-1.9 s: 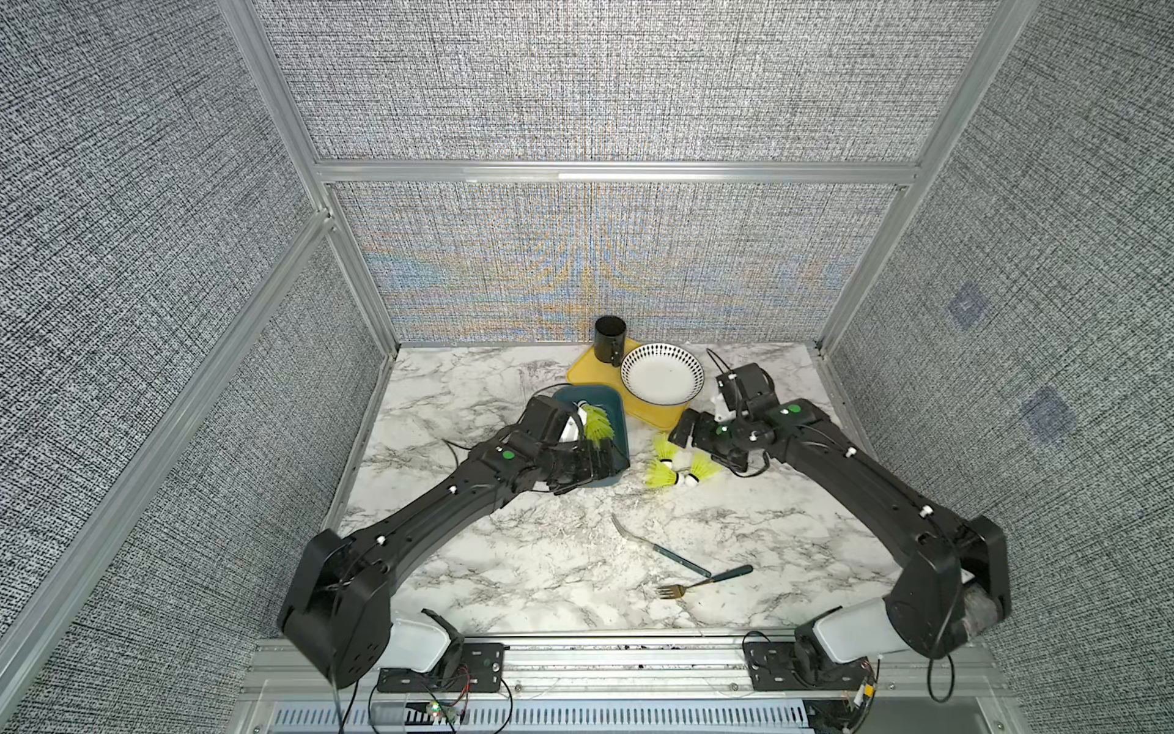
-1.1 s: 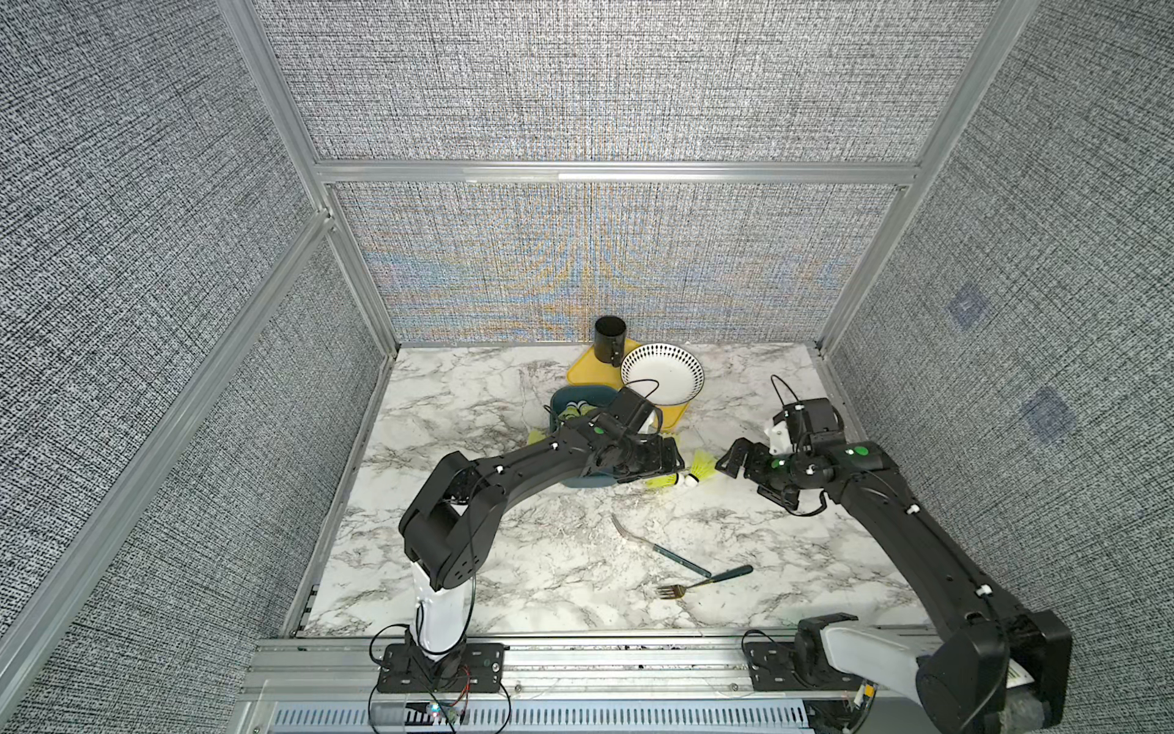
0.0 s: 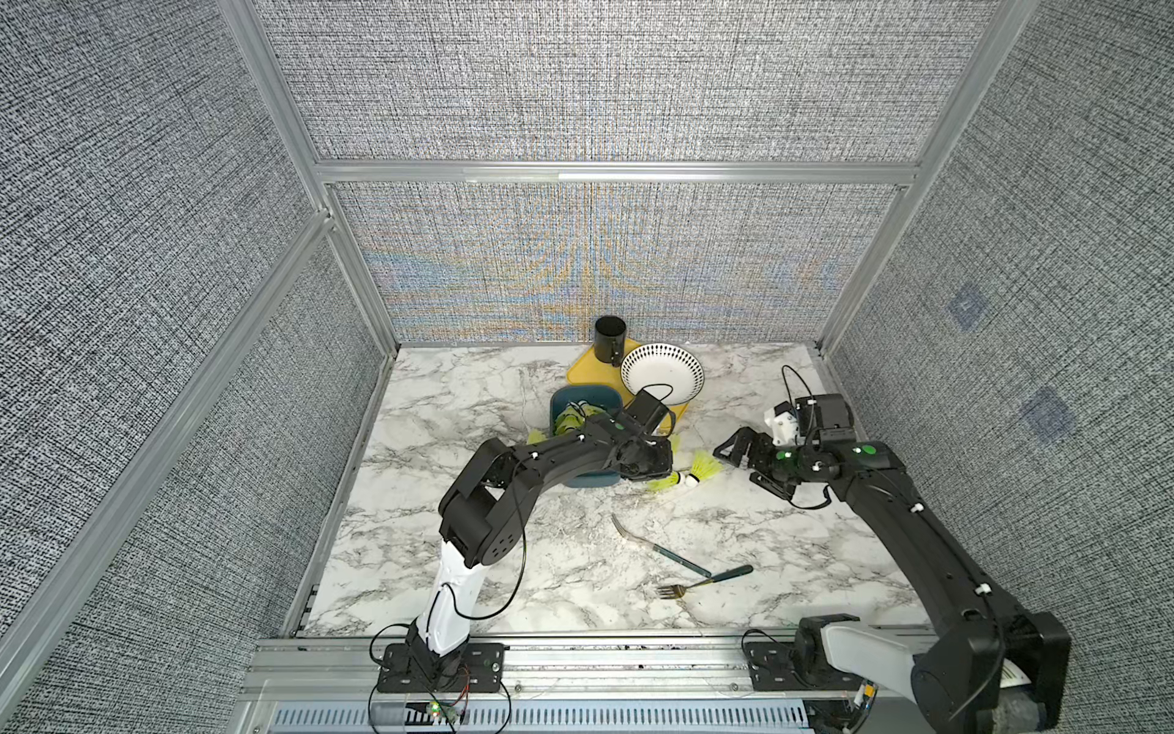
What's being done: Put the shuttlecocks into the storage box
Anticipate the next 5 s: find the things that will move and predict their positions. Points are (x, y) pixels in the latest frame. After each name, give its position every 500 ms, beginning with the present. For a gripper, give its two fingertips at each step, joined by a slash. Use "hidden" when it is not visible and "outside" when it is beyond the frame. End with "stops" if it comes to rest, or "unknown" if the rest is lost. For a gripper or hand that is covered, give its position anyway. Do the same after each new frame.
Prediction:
robot's left gripper: (664, 474)/(671, 473) (668, 468)/(669, 468) (654, 464)/(655, 464) (617, 457)/(618, 456) (571, 451)/(571, 450) (571, 459)/(571, 457) (578, 450)/(578, 449) (578, 443)/(578, 442) (576, 445)/(576, 444) (576, 439)/(577, 438) (571, 455)/(578, 424)
robot's right gripper: (715, 452)/(749, 477) (713, 452)/(747, 477) (705, 446)/(734, 469) (675, 444)/(701, 462) (650, 444)/(676, 458) (642, 437)/(668, 451) (642, 440)/(668, 453) (642, 440)/(667, 453) (637, 426)/(660, 442) stops

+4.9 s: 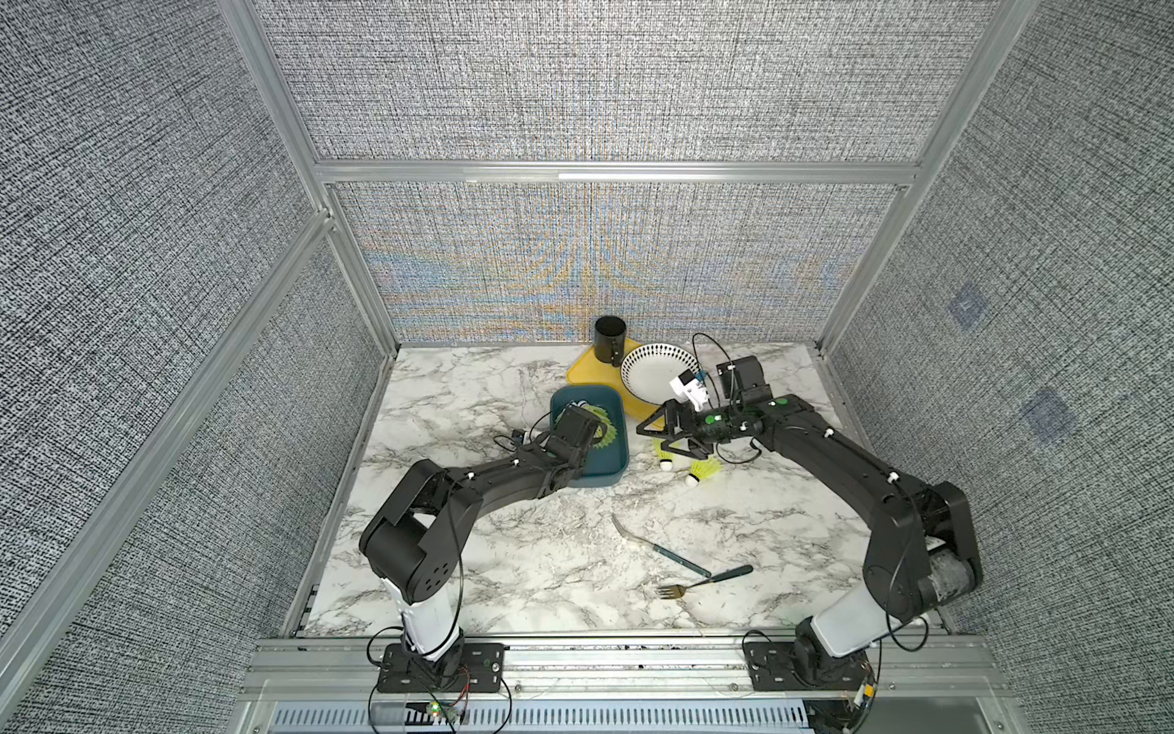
yellow shuttlecock: (701, 468) (701, 468) (701, 468) (701, 468) (701, 468) (701, 468) (701, 468) (702, 474) (702, 482) (709, 483) (673, 476)
robot's left gripper: (572, 453)/(578, 427) (572, 463)/(582, 420) (570, 465)/(582, 420) (551, 443)/(580, 404) (571, 463)/(612, 442) (593, 468)/(633, 454) (615, 481)/(655, 472) (623, 481)/(662, 471) (625, 478)/(664, 468) (619, 479)/(659, 469) (600, 470)/(641, 458)
robot's right gripper: (638, 430)/(661, 446) (639, 429)/(662, 445) (639, 429)/(663, 445) (628, 416)/(655, 428) (644, 418)/(671, 422) (690, 437)/(717, 443) (696, 444)/(714, 449) (698, 460)/(712, 463) (704, 478)/(708, 479) (707, 475)/(709, 476) (669, 470)/(670, 471)

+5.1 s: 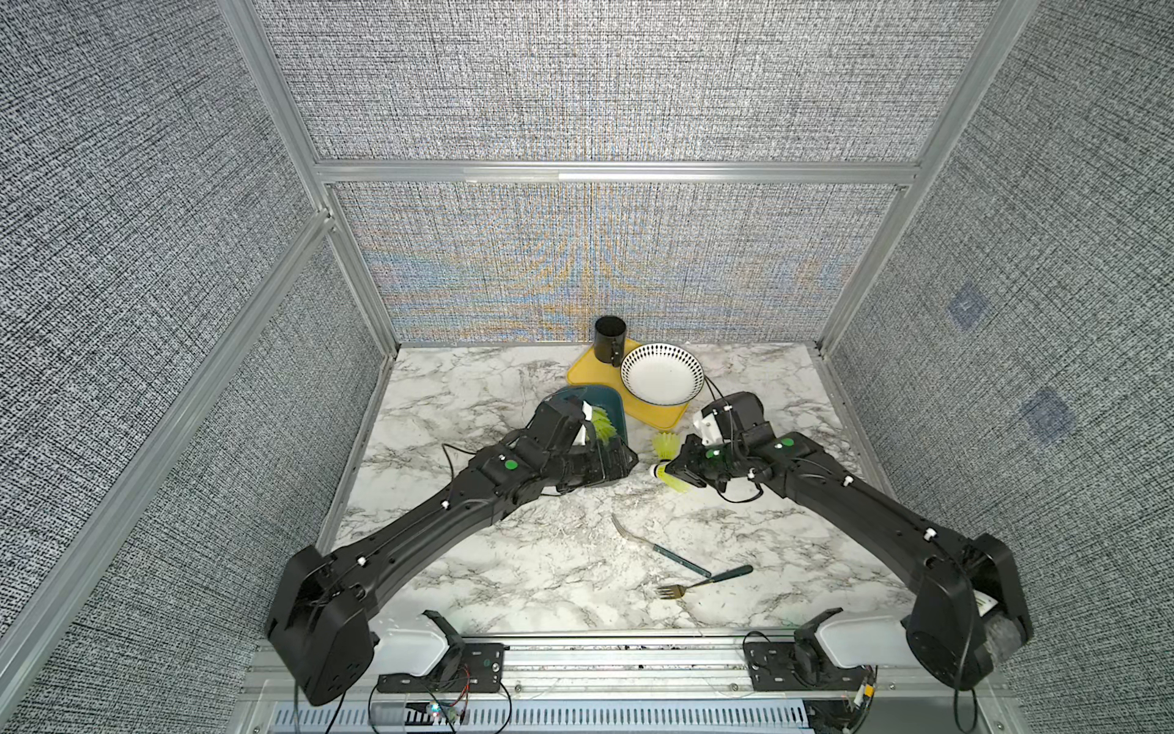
yellow shuttlecock: (668, 475) (620, 461) (608, 456) (602, 447) (599, 440) stops
robot's left gripper: (595, 471)/(637, 459) (545, 486)/(588, 472) (528, 496)/(570, 477) (529, 497)/(571, 479) (529, 484)/(569, 466) stops
robot's right gripper: (665, 469)/(667, 470) (618, 452)/(619, 453) (605, 445)/(606, 447) (603, 435)/(604, 436) (601, 426)/(601, 427) (599, 431)/(600, 432) (597, 427)/(598, 427) (592, 430)/(593, 431) (595, 431)/(599, 439) stops

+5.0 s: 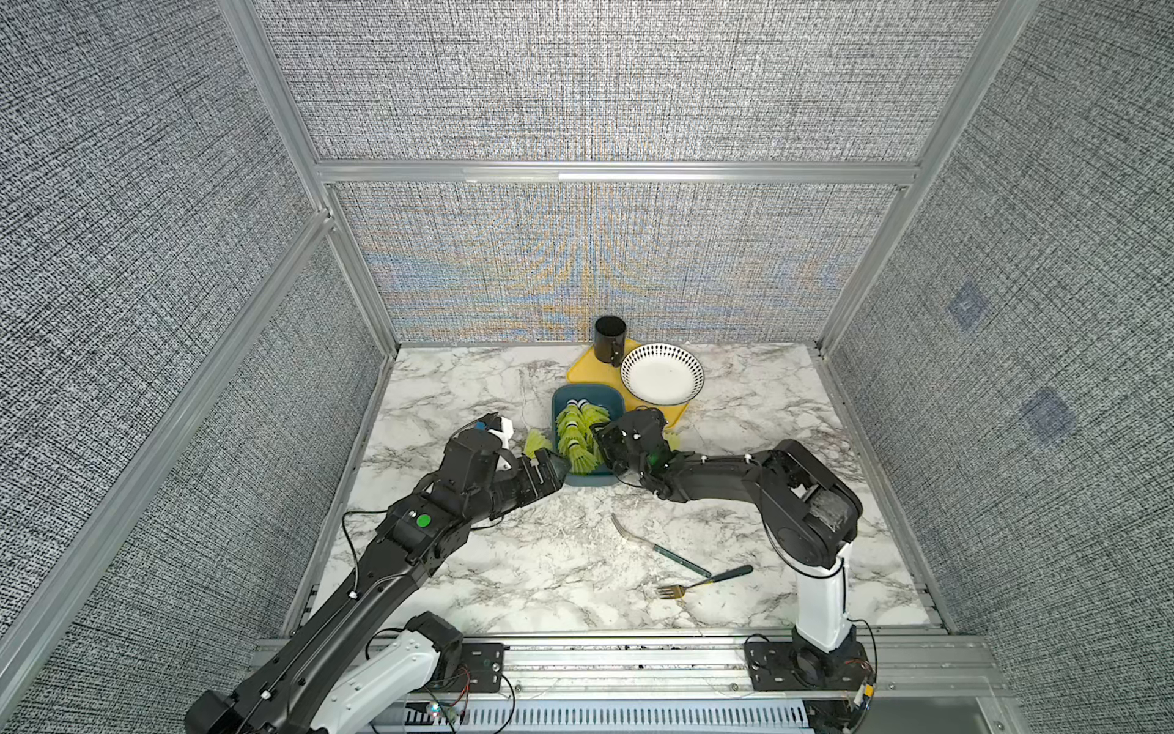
robot's left gripper: (532, 482)/(570, 463) (531, 481)/(569, 463) (533, 480)/(571, 461) (535, 479)/(573, 459) (538, 478)/(576, 458) (553, 452)/(593, 436) (606, 416)/(641, 409) (648, 411)/(677, 410) (656, 430)/(687, 429) stops
robot's right gripper: (593, 425)/(598, 440) (587, 414)/(592, 429) (588, 421)/(597, 440) (584, 429)/(598, 452) (591, 429)/(606, 452) (615, 393)/(649, 420) (672, 431)/(714, 444) (702, 460)/(744, 474) (707, 466)/(748, 481) stops

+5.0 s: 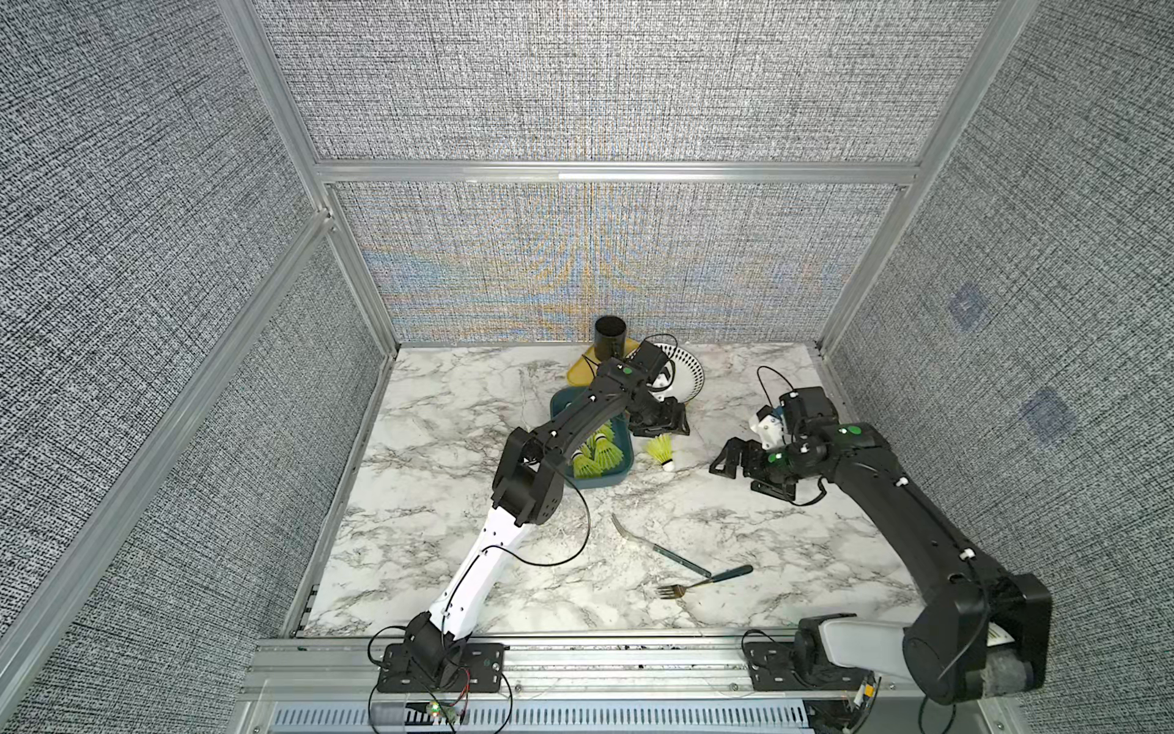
yellow shuttlecock: (660, 451) (661, 461) (662, 470) (661, 467) (642, 466) (610, 475) (592, 480) (586, 479) stops
robot's left gripper: (663, 435)/(690, 433) (662, 450)/(684, 449) (665, 460)/(679, 460) (672, 460)/(673, 460) (660, 453)/(661, 452) (603, 456)/(603, 455) (601, 461)/(601, 460) (590, 465)/(590, 464) stops
robot's right gripper: (711, 469)/(750, 486) (715, 461)/(748, 482) (716, 462)/(742, 490) (717, 456)/(743, 484) (709, 441)/(738, 465) (688, 440)/(720, 459) (675, 440)/(706, 457) (658, 445)/(688, 461) stops

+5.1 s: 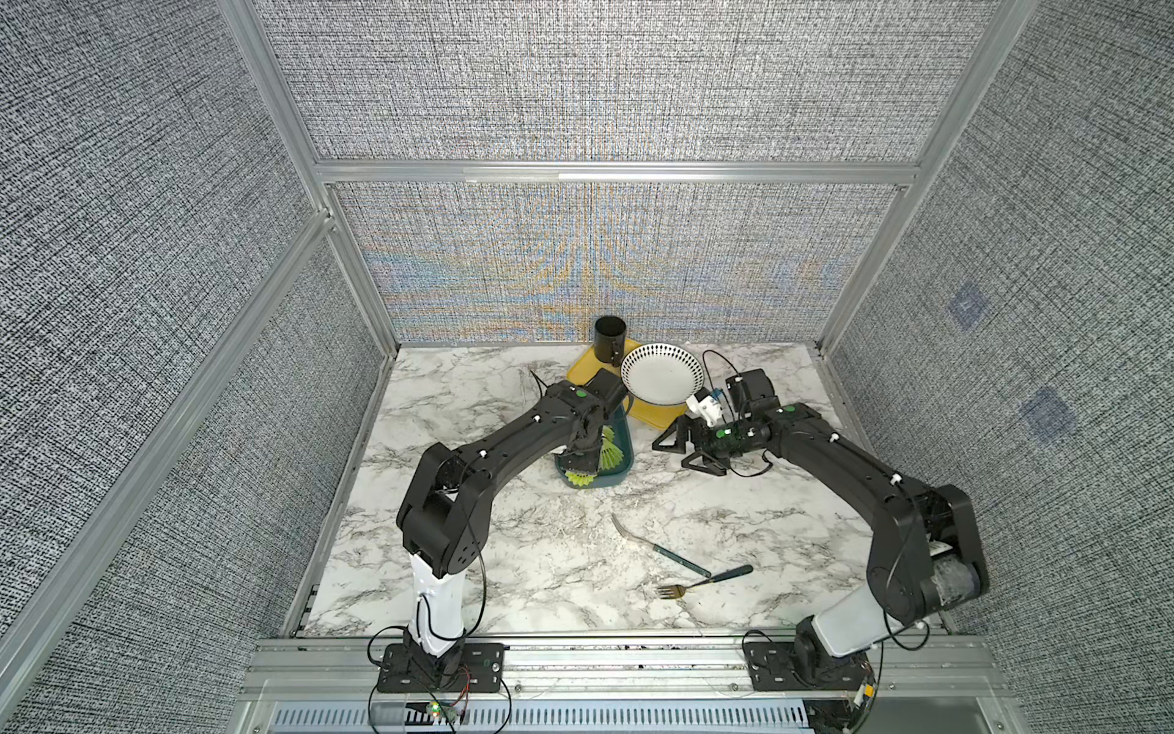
robot's left gripper: (584, 459)/(584, 458) (578, 450)/(578, 449) (576, 449)/(577, 448) (578, 452)/(578, 451) (580, 461)/(582, 441) (579, 479)/(583, 440) (582, 473)/(585, 446) (581, 482)/(583, 470) (582, 490)/(584, 471) (584, 482)/(587, 462) (574, 465)/(583, 432)
robot's right gripper: (653, 447)/(681, 464) (652, 445)/(678, 462) (646, 444)/(671, 462) (633, 428)/(656, 447) (631, 428)/(654, 446) (631, 428)/(654, 446) (631, 428)/(654, 447) (631, 427)/(653, 445) (631, 428)/(654, 447) (631, 428)/(654, 447) (615, 413)/(640, 426)

